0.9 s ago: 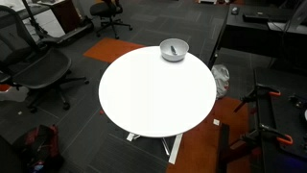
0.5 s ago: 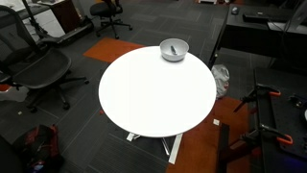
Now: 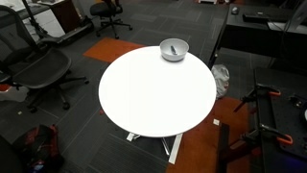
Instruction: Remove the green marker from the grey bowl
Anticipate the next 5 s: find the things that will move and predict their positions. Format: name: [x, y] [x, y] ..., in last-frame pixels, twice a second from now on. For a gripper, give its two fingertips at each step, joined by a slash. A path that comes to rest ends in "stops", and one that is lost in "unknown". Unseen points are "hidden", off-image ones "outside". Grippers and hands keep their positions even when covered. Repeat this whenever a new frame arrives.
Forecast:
gripper: outside [274, 3]/[274, 17] [240, 17]/[228, 26] [216, 30]/[201, 35] [207, 28]/[191, 32] [198, 29]/[182, 32] [187, 36]/[172, 39] [182, 42]/[168, 46] [180, 48]/[167, 51] [179, 50]/[167, 53] [175, 52]/[170, 53]

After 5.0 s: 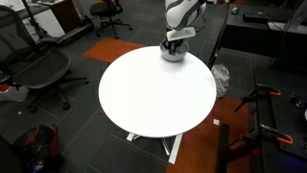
green marker: [174, 51] [173, 50] [175, 42] [182, 35] [193, 36] [196, 51] [198, 66] [194, 78] [190, 90] [186, 99] [185, 102]
gripper: [175, 52]/[170, 53] [173, 50]/[170, 51] [174, 39]/[171, 40] [180, 31]/[177, 31] [191, 31]/[188, 31] [197, 43]/[193, 44] [194, 60]/[189, 61] [190, 75]/[185, 75] [187, 84]/[183, 85] [185, 93]/[181, 94] [185, 96]/[177, 97]

